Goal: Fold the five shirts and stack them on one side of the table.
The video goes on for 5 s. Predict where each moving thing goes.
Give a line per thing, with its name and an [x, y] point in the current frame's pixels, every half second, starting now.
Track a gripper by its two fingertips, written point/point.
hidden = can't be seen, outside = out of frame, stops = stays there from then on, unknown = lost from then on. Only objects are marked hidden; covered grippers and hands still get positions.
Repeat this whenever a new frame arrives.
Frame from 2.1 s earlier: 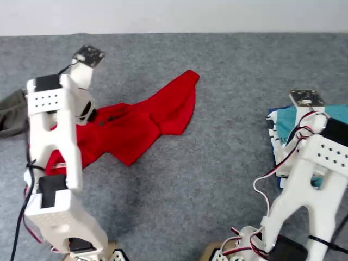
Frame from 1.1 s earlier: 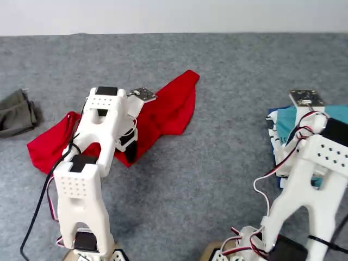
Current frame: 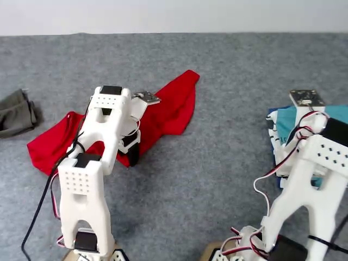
red shirt: [116, 126] [115, 124] [114, 125] [113, 139] [112, 142] [111, 142] [108, 141] [105, 139] stops
left gripper: [133, 165]/[129, 164] [120, 152]/[116, 151] [104, 148]/[100, 147] [73, 180]/[68, 178] [60, 187]/[56, 186] stops
right gripper: [292, 169]/[297, 170] [292, 169]/[297, 170] [283, 166]/[289, 167] [238, 155]/[246, 152] [192, 156]/[205, 149] [177, 158]/[192, 148] [175, 143]/[187, 135] [175, 123]/[182, 119] [179, 110]/[184, 107] [176, 120]/[185, 115] [171, 129]/[180, 122]

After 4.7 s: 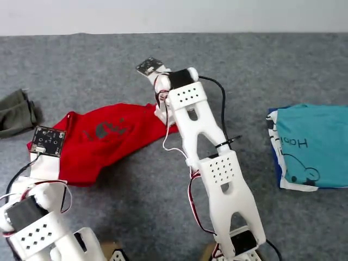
red shirt: [105, 139] [105, 140] [102, 139] [116, 135] [130, 132] [139, 133] [142, 141] [144, 149] [145, 135] [145, 121] [145, 139]
left gripper: [59, 185]/[54, 184] [59, 185]/[54, 184] [60, 186]/[55, 185] outside outside outside outside [66, 80]/[61, 79] [73, 60]/[68, 58] [83, 53]/[78, 50] [81, 93]/[77, 91]
right gripper: [175, 124]/[186, 117] [169, 132]/[177, 126] [167, 116]/[171, 114] [213, 94]/[223, 90] [259, 71]/[274, 67] [278, 64]/[294, 60] [256, 80]/[266, 77] [233, 97]/[239, 94] [224, 81]/[228, 79] [223, 67]/[227, 65] [224, 103]/[229, 101]

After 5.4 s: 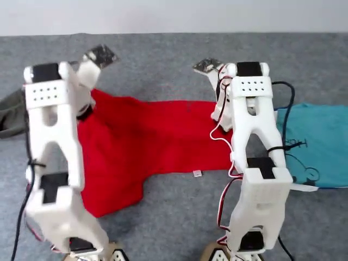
red shirt: [145, 147] [145, 150] [146, 152] stops
left gripper: [83, 119]/[79, 117] [88, 161]/[84, 160] [92, 196]/[87, 194] [87, 198]/[81, 196] [86, 206]/[68, 203] outside outside outside outside outside outside
right gripper: [227, 130]/[232, 128] [231, 136]/[235, 135] [234, 143]/[238, 141] [235, 150]/[240, 148] [227, 151]/[241, 146] [198, 152]/[210, 145] [169, 153]/[179, 145] [143, 158]/[151, 149] [130, 178]/[136, 171] [118, 199]/[121, 193] [107, 190]/[110, 186]

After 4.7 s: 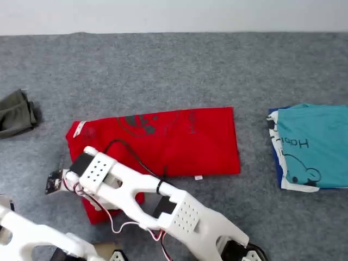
red shirt: [145, 155] [146, 154] [145, 154] [145, 154] [145, 154] [145, 154] [145, 155] [147, 153] [151, 148] [154, 144] [154, 145]
right gripper: [113, 207]/[115, 202] [106, 179]/[109, 175] [111, 156]/[114, 151] [125, 149]/[131, 141] [122, 160]/[128, 149] [114, 200]/[120, 186] [114, 214]/[118, 204] [116, 199]/[118, 195] [119, 176]/[122, 172] [124, 159]/[127, 155] [115, 171]/[119, 164]

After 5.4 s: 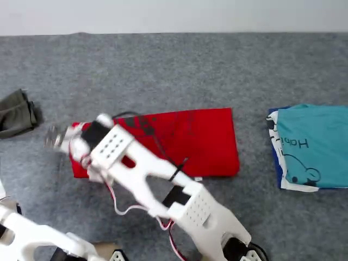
red shirt: [154, 145] [154, 145] [154, 145] [154, 145] [154, 145] [154, 145] [154, 145] [161, 144] [181, 142] [162, 142] [150, 142]
right gripper: [109, 179]/[113, 172] [107, 171]/[111, 165] [109, 150]/[113, 144] [129, 141]/[134, 134] [194, 124]/[207, 120] [210, 136]/[233, 133] [215, 142]/[239, 141] [226, 140]/[235, 140] [243, 133]/[248, 134] [187, 136]/[191, 134] [148, 138]/[152, 134]

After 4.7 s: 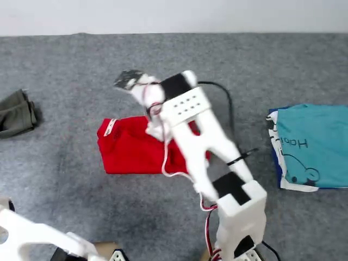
red shirt: [155, 142] [147, 142] [140, 142] [138, 142] [138, 146] [137, 147] [137, 147] [138, 148] [138, 148] [138, 148] [140, 148]
right gripper: [164, 136]/[168, 134] [137, 138]/[141, 135] [116, 141]/[119, 136] [135, 131]/[141, 123] [132, 154]/[138, 145] [118, 156]/[123, 147] [130, 159]/[136, 150] [145, 154]/[153, 144] [178, 183]/[190, 169] [156, 143]/[168, 131] [175, 168]/[187, 157]

